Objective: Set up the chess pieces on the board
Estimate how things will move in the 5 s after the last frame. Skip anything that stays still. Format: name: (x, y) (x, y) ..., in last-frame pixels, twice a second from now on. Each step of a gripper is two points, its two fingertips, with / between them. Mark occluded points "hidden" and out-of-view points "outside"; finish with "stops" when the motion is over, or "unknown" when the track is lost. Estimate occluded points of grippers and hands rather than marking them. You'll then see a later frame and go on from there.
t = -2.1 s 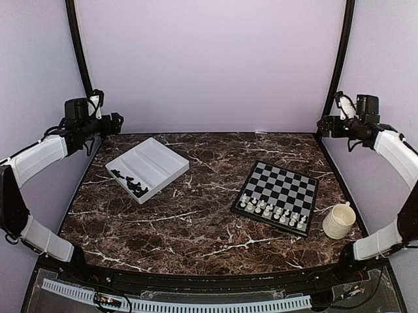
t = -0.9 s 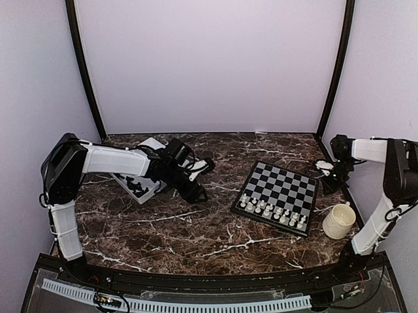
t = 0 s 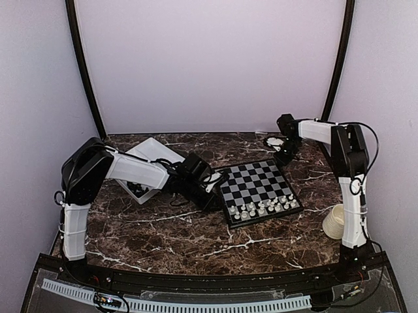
black and grey chessboard: (257, 192) (247, 192) (245, 192) (245, 192) (247, 194) (252, 199) (258, 203) (255, 204) stops
set of white chess pieces: (263, 207) (264, 203) (264, 202) (264, 202) (267, 202) (279, 199) stops
left gripper: (223, 207)/(219, 209) (220, 207)/(217, 210) (220, 180)/(216, 184) (214, 164)/(210, 167) (213, 176)/(209, 179) (214, 198)/(211, 200) (212, 207)/(208, 211) (188, 183)/(183, 187) (159, 172)/(154, 176) (131, 174)/(126, 176) (131, 172)/(123, 173)
right gripper: (277, 163)/(280, 166) (266, 159)/(269, 162) (280, 169)/(284, 173) (296, 192)/(300, 196) (294, 192)/(298, 195) (292, 184)/(295, 187) (289, 181)/(292, 185) (287, 182)/(290, 186) (292, 177)/(295, 180) (312, 156)/(316, 162) (308, 160)/(313, 165)

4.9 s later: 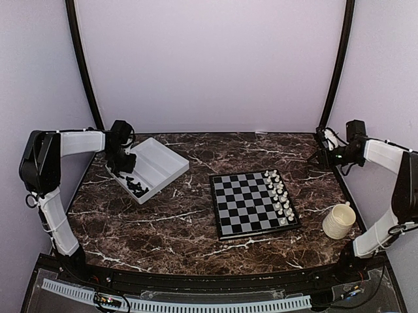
black chess piece: (128, 182) (128, 182) (128, 182) (128, 177) (158, 162) (190, 157) (206, 167) (222, 176) (226, 179) stops
left gripper: (131, 172)/(123, 173) (130, 175)/(124, 176) (130, 180)/(126, 181) (130, 176)/(126, 177) (160, 160)/(156, 162) (192, 156)/(188, 158) (208, 165)/(204, 167) (224, 174)/(220, 176) (228, 177)/(224, 179) (229, 177)/(223, 180) (200, 173)/(193, 176)
right gripper: (308, 160)/(313, 165) (305, 162)/(310, 167) (302, 165)/(306, 170) (300, 166)/(305, 171) (299, 168)/(303, 172) (297, 169)/(302, 173) (296, 169)/(301, 174) stops

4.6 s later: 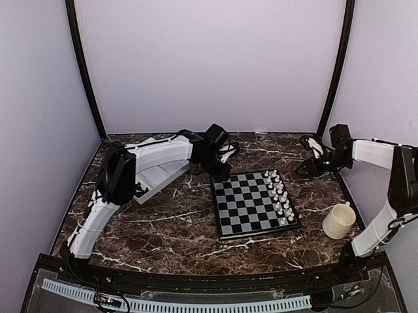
left gripper: (229, 177)/(222, 181) (188, 172)/(182, 174) (147, 166)/(142, 168) (134, 170)/(129, 172) (129, 177)/(124, 178) (134, 180)/(129, 182) (139, 183)/(134, 185) (141, 182)/(137, 183) (142, 181)/(138, 183) (142, 181)/(137, 184) (141, 182)/(135, 185)

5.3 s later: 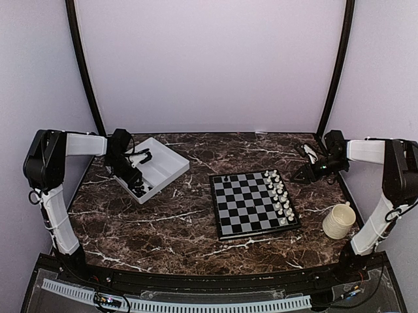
black chess piece: (141, 187) (141, 188) (141, 188) (139, 166) (162, 155) (205, 164) (218, 166) (217, 165) (223, 167) (225, 200) (226, 220)
left gripper: (142, 183)/(136, 186) (143, 186)/(138, 189) (142, 188)/(139, 190) (140, 166)/(138, 169) (162, 157)/(160, 160) (206, 163)/(204, 166) (219, 167)/(217, 170) (218, 166)/(217, 170) (211, 164)/(208, 168) (179, 148)/(175, 153) (167, 140)/(163, 145)
right gripper: (291, 177)/(295, 181) (291, 177)/(295, 181) (290, 177)/(295, 181) (288, 167)/(293, 170) (274, 146)/(279, 151) (228, 149)/(232, 154) (214, 156)/(218, 161) (215, 159)/(218, 163) (222, 163)/(225, 166) (224, 197)/(227, 199) (223, 217)/(228, 219)

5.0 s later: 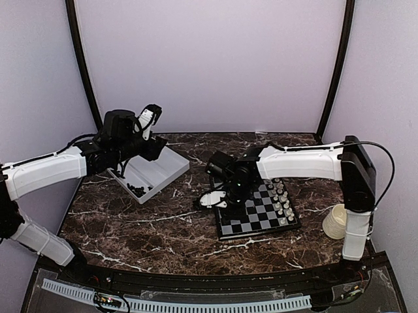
left gripper: (167, 140)/(163, 145) (168, 140)/(164, 145) (168, 140)/(164, 145) (155, 148)/(148, 150) (143, 156)/(132, 156) (130, 164)/(116, 162) (132, 176)/(119, 173) (138, 185)/(126, 182) (141, 189)/(130, 187) (141, 190)/(130, 189) (140, 192)/(132, 191)
right gripper: (223, 218)/(228, 220) (223, 219)/(229, 220) (223, 219)/(229, 220) (231, 209)/(236, 211) (239, 199)/(244, 202) (247, 188)/(251, 192) (246, 188)/(251, 192) stops

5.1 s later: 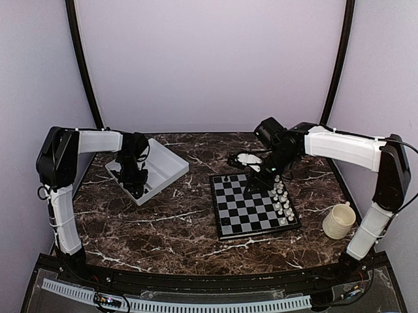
black chess piece: (137, 191) (137, 190) (159, 178) (181, 165) (191, 170) (197, 179) (203, 185) hidden hidden hidden (216, 180)
left gripper: (140, 192)/(133, 192) (138, 192)/(134, 192) (160, 180)/(157, 183) (181, 169)/(180, 174) (191, 173)/(190, 178) (196, 183)/(196, 188) (203, 189)/(202, 194) (203, 190)/(202, 195) (204, 191)/(202, 196) (199, 188)/(198, 193) (187, 181)/(185, 185)
right gripper: (244, 190)/(248, 194) (243, 189)/(248, 193) (234, 173)/(239, 177) (225, 158)/(229, 162) (213, 158)/(217, 163) (208, 170)/(212, 175) (209, 181)/(216, 186) (207, 186)/(213, 192) (206, 189)/(211, 194) (208, 186)/(212, 190) (215, 178)/(218, 181)

